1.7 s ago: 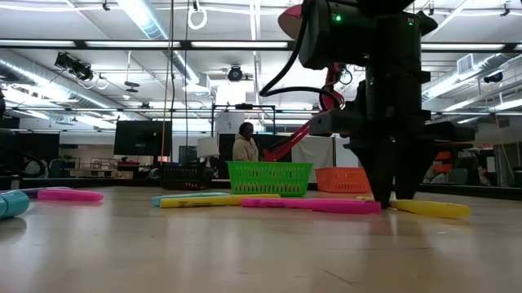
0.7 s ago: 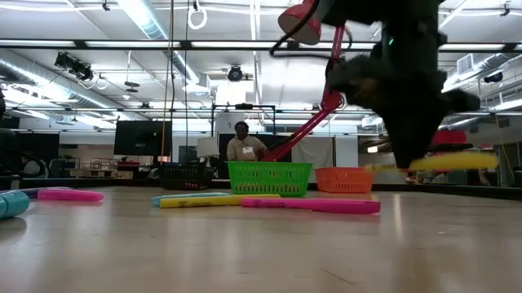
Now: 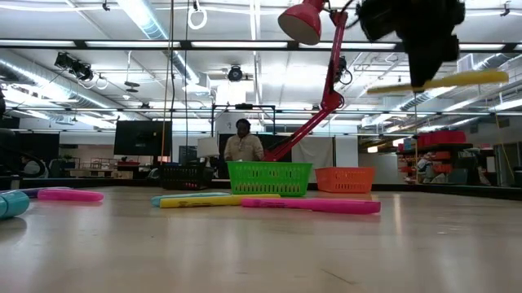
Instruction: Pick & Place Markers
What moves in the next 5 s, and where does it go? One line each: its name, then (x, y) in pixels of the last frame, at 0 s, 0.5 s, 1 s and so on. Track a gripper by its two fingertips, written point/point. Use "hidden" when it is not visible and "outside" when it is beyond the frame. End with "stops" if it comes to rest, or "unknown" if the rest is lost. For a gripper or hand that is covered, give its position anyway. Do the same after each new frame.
robot's right gripper: (416, 89)/(417, 90) (382, 31)/(382, 31) outside outside outside outside outside outside outside outside outside

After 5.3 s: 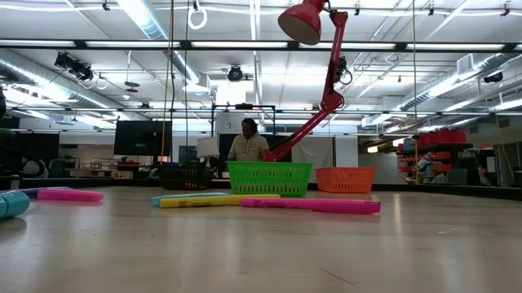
yellow highlighter: hidden hidden hidden hidden hidden hidden (188, 37) (184, 61) (180, 92) hidden hidden
robot's left gripper: outside outside outside outside outside outside (189, 24)/(191, 24) (187, 84)/(189, 84) (184, 104)/(186, 104) (175, 122)/(177, 122) (183, 144)/(186, 144)

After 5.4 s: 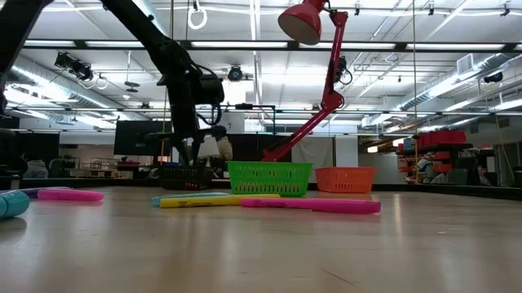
robot's left gripper: (191, 168)/(194, 168) (190, 174)/(195, 174) (191, 172)/(203, 170) (196, 136)/(209, 132) (209, 93)/(219, 85) (220, 57)/(225, 46) (236, 26)/(239, 10) outside outside outside outside

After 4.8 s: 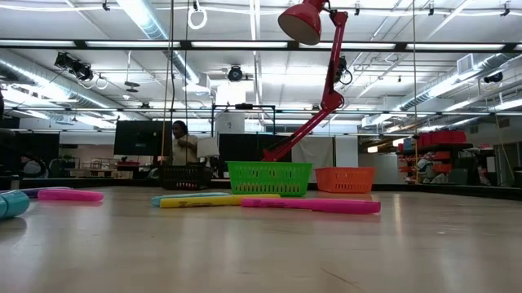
pink highlighter: (311, 205) (311, 205) (311, 205) (311, 205) (311, 205) (311, 205) (311, 205) (310, 205) (317, 195) (349, 146) (382, 98)
robot's right gripper: outside outside outside/(292, 3) (271, 19)/(288, 42) (279, 78)/(293, 94) (288, 133)/(301, 143) (300, 206)/(311, 205) (308, 212)/(311, 212) (307, 207)/(308, 207) (334, 135)/(334, 135) (374, 83)/(373, 83)

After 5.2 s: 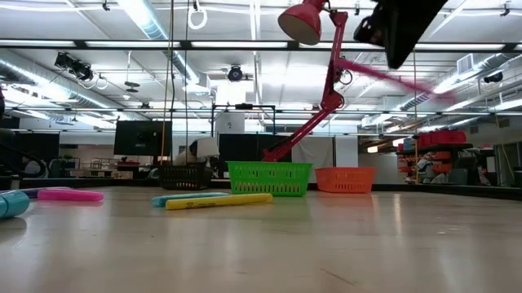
robot's right gripper: (396, 68)/(395, 68) (378, 18)/(377, 18) (381, 19)/(380, 21) outside outside outside outside outside outside outside outside

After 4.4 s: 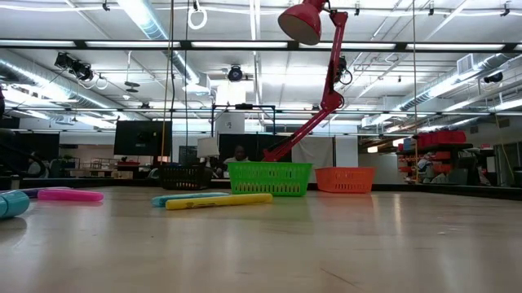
pink highlighter: hidden hidden hidden hidden hidden (519, 122) (480, 93) (415, 43) (363, 4) hidden hidden
robot's right gripper: outside outside outside outside outside outside outside (436, 43)/(442, 45) (375, 11)/(378, 14) outside outside

